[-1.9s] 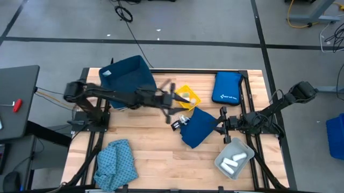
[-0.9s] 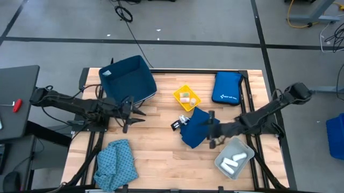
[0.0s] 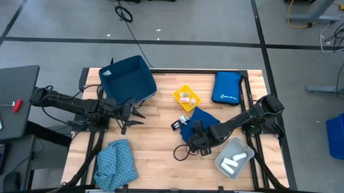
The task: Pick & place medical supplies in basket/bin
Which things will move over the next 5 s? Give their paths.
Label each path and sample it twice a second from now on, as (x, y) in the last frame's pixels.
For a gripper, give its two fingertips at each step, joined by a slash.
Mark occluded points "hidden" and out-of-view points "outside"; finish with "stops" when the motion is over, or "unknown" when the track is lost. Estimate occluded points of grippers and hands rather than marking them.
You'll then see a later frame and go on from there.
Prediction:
dark blue garment with tags: (198, 127) (196, 131) (194, 136) (193, 142) (191, 148) (191, 150) (188, 156) (189, 147) (190, 137) (187, 140) (184, 142)
robot's right gripper: (197, 141)/(195, 132) (194, 150)/(191, 141) (179, 159)/(176, 151) (185, 152)/(183, 143) (189, 160)/(187, 152) (189, 160)/(188, 154) (186, 165)/(186, 165) (188, 150)/(188, 150) (188, 135)/(188, 135) (188, 140)/(188, 132) (184, 145)/(183, 136)

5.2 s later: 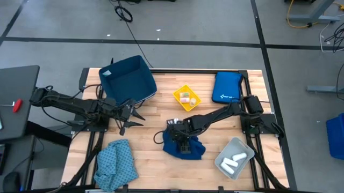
dark blue garment with tags: (183, 143) (174, 150) (162, 146) (153, 124) (148, 94) (145, 84) (135, 80) (132, 80) (132, 79) (133, 77) (130, 79)
robot's left gripper: (145, 120)/(144, 125) (144, 118)/(143, 123) (135, 111)/(134, 117) (129, 109)/(128, 114) (128, 110)/(127, 115) (127, 99)/(127, 104) (122, 85)/(124, 90) (116, 76)/(123, 84) (128, 78)/(134, 86) (133, 75)/(136, 80) (121, 73)/(122, 74)
robot's right gripper: (181, 146)/(181, 139) (175, 152)/(175, 151) (161, 148)/(161, 146) (154, 124)/(154, 122) (153, 90)/(153, 88) (151, 76)/(151, 75) (140, 69)/(140, 67) (135, 72)/(135, 71) (135, 76)/(135, 74) (135, 79)/(135, 78) (140, 78)/(140, 77)

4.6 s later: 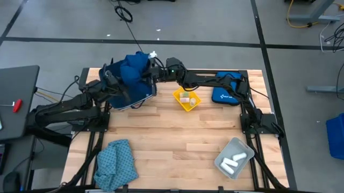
dark blue garment with tags: (133, 77) (130, 79) (128, 82) (127, 84) stops
robot's left gripper: (132, 76)/(133, 77) (118, 72)/(120, 73) (109, 67)/(118, 72) (122, 77)/(126, 84) (123, 95)/(123, 102) (118, 95)/(117, 103) (123, 95)/(122, 102) (131, 93)/(131, 99) (141, 93)/(141, 101) (145, 98)/(145, 106) (147, 98)/(148, 106)
robot's right gripper: (136, 79)/(136, 78) (141, 78)/(141, 76) (141, 82)/(142, 73) (141, 116)/(138, 106) (150, 146)/(147, 138) (146, 143)/(146, 142) (152, 121)/(152, 120) (168, 95)/(168, 94) (186, 88)/(186, 88) (193, 118)/(193, 117) (206, 116)/(206, 116)

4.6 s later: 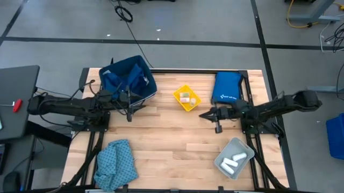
dark blue garment with tags: (126, 86) (126, 86) (126, 86) (126, 86) (126, 86) (126, 86) (126, 86) (144, 93) (150, 100) stops
dark teal fabric basket: (128, 83) (128, 83) (128, 83) (128, 83) (128, 83) (128, 83) (128, 83) (145, 91) (152, 98) stops
yellow tray with small bottles: (187, 98) (187, 98) (187, 98) (187, 98) (187, 98) (187, 98) (187, 98) (187, 98) (196, 100) stops
robot's left gripper: (145, 98)/(146, 105) (147, 98)/(148, 106) (148, 110)/(147, 117) (140, 123)/(138, 133) (131, 131)/(131, 140) (132, 108)/(135, 118) (133, 99)/(136, 107) (147, 111)/(147, 112) (152, 120)/(152, 120) (153, 117)/(152, 126) (138, 120)/(137, 129)
robot's right gripper: (198, 116)/(198, 116) (207, 116)/(207, 116) stops

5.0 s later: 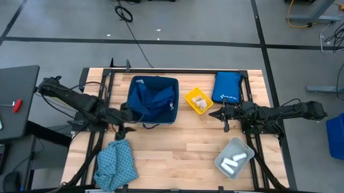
light blue patterned gown: (116, 165) (116, 165) (116, 165) (116, 167) (117, 171) (116, 173) (116, 175) (127, 172) (144, 152) (159, 123) (156, 93)
robot's left gripper: (138, 120)/(137, 129) (125, 137)/(122, 145) (122, 139)/(121, 149) (123, 143)/(122, 152) (127, 152)/(125, 160) (128, 156)/(127, 162) (128, 166)/(127, 167) (136, 165)/(135, 165) (144, 148)/(143, 149) (154, 113)/(154, 114) (150, 84)/(151, 85)

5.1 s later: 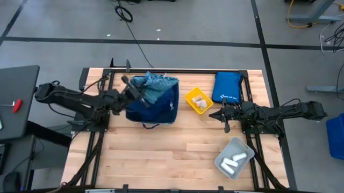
light blue patterned gown: (155, 87) (155, 91) (156, 96) (156, 101) stops
robot's left gripper: (149, 81)/(150, 82) (157, 94)/(157, 95) (159, 104)/(160, 106) (161, 102)/(162, 112) (159, 107)/(159, 117) (152, 109)/(150, 120) (139, 111)/(138, 122) (136, 112)/(134, 123) (135, 112)/(134, 122) (131, 102)/(131, 112) (134, 112)/(132, 123)
robot's right gripper: (209, 116)/(209, 115) (209, 116)/(209, 115) (209, 116)/(209, 115) (209, 116)/(209, 115) (209, 116)/(209, 115) (209, 116)/(209, 116) (209, 118)/(209, 118) (213, 120)/(213, 119) (216, 118)/(216, 118) stops

